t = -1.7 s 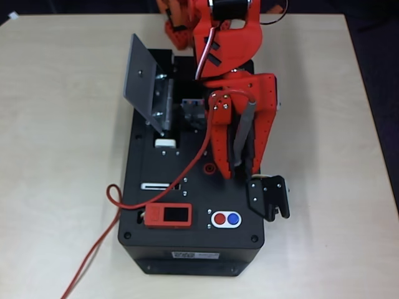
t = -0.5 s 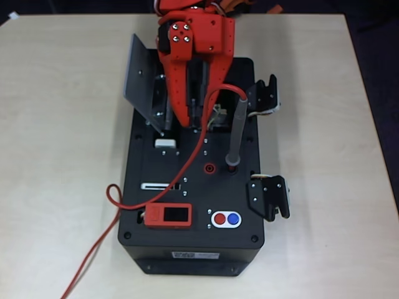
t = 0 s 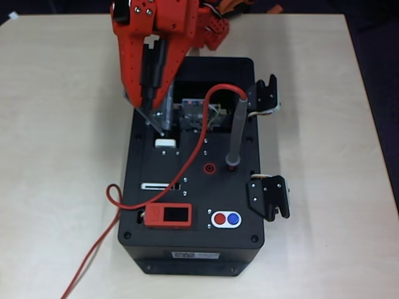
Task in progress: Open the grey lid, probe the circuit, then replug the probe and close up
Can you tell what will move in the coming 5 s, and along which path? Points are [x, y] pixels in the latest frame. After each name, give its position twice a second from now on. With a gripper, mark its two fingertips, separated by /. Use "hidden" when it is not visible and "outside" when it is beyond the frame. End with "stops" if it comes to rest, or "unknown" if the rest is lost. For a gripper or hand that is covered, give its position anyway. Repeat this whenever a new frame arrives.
grey hinged lid: [145, 85] [145, 85] [145, 85] [152, 83] [164, 86] [197, 102] [204, 105] stops
red robot gripper: [144, 110]/[149, 110] [90, 105]/[95, 107] [36, 101]/[41, 103] [72, 117]/[77, 118] [108, 131]/[113, 131] [143, 137]/[149, 137] [168, 136]/[175, 136] [181, 116]/[189, 116] [190, 95]/[199, 94] [192, 75]/[200, 74] [194, 62]/[202, 61]

